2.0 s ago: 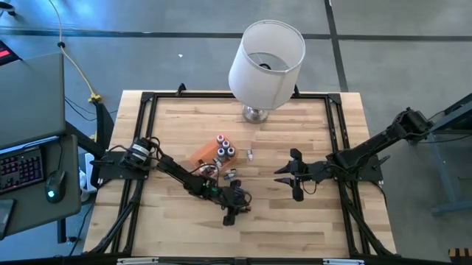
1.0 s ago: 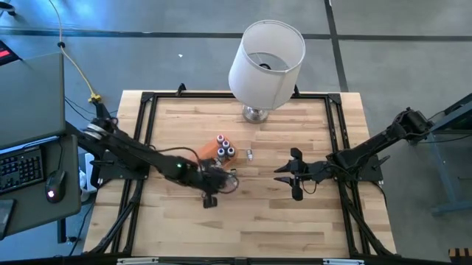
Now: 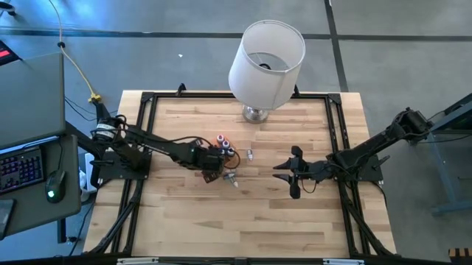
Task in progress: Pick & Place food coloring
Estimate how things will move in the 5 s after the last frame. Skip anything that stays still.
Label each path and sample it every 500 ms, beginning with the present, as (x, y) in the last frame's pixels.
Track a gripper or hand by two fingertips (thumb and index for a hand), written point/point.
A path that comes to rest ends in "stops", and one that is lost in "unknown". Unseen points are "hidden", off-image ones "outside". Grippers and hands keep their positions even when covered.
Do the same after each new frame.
small food coloring bottle: (250, 155) (250, 155) (250, 155) hidden hidden hidden hidden (229, 177) hidden hidden (204, 163)
robot's left gripper: (209, 158)/(211, 161) (208, 158)/(211, 163) (207, 155)/(211, 161) (208, 162)/(211, 169) (206, 169)/(209, 176) (206, 169)/(209, 176) (206, 169)/(209, 176) (208, 169)/(212, 176) (209, 170)/(212, 177) stops
robot's right gripper: (272, 174)/(273, 169) (272, 173)/(273, 168) (262, 162)/(264, 158) (242, 154)/(245, 150) (246, 154)/(250, 151) (249, 154)/(251, 152) (244, 169)/(245, 166) (225, 180)/(226, 177) (209, 168)/(210, 165) (206, 172)/(208, 166) (221, 182)/(223, 176)

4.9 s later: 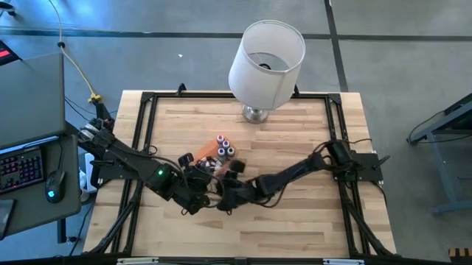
small food coloring bottle: hidden hidden (234, 180) hidden hidden (211, 165) hidden hidden hidden hidden (209, 163)
robot's left gripper: (208, 172)/(211, 180) (209, 173)/(212, 181) (210, 173)/(212, 181) (210, 173)/(212, 181) (210, 174)/(212, 181) (216, 180)/(218, 187) (233, 192)/(235, 200) (234, 192)/(235, 199) (230, 176)/(232, 182) (227, 166)/(229, 173) (234, 182)/(235, 187)
robot's right gripper: (215, 182)/(217, 176) (231, 184)/(234, 179) (234, 180)/(235, 177) (215, 169)/(217, 166) (212, 164)/(214, 159) (236, 172)/(237, 166) (267, 171)/(269, 165) (272, 164)/(274, 158) (270, 165)/(272, 159) stops

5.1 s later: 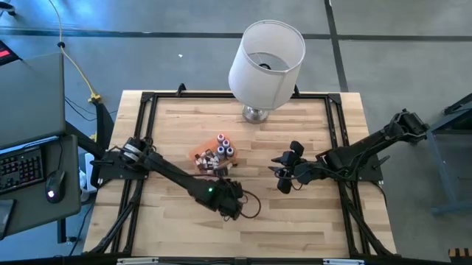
robot's left gripper: (233, 184)/(234, 188) (232, 170)/(232, 175) (227, 165)/(227, 173) (224, 162)/(224, 169) (225, 172)/(225, 174) (219, 172)/(220, 176) (209, 155)/(210, 159) (196, 154)/(197, 159) (194, 147)/(196, 155) (188, 144)/(193, 152) (184, 148)/(189, 157)
robot's right gripper: (269, 167)/(271, 161) (269, 166)/(271, 161) (269, 166)/(271, 161) (269, 166)/(271, 161) (269, 166)/(271, 161) (269, 166)/(271, 161) (269, 170)/(271, 164) (265, 173)/(266, 167) (246, 173)/(247, 168) (234, 167)/(235, 162) (233, 168)/(234, 163)

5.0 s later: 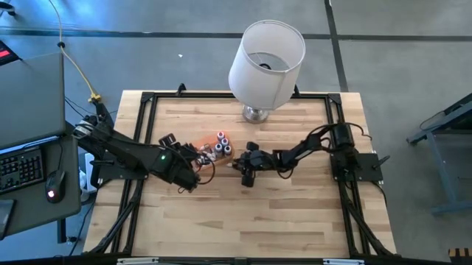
small food coloring bottle: (232, 165) (231, 165) hidden hidden (212, 158) stops
robot's left gripper: (185, 149)/(189, 157) (186, 149)/(191, 157) (187, 150)/(192, 158) (186, 150)/(191, 157) (167, 142)/(172, 150) (180, 159)/(180, 168) (183, 149)/(183, 159) (187, 143)/(188, 152) (190, 151)/(190, 159) stops
robot's right gripper: (234, 168)/(235, 162) (232, 169)/(232, 167) (213, 161)/(213, 158) (210, 158)/(211, 151) (254, 147)/(255, 140) (279, 160)/(280, 155) (298, 153)/(299, 147) (300, 149)/(301, 144) stops

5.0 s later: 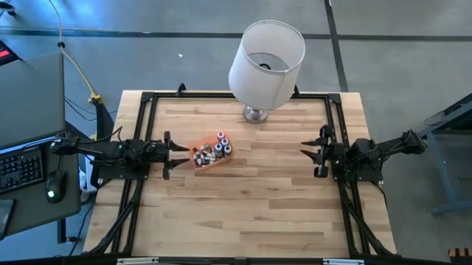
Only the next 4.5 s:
gloved hand: outside outside outside outside outside outside outside (18, 214)/(27, 200) (39, 190)/(48, 177) (45, 186)/(55, 173)

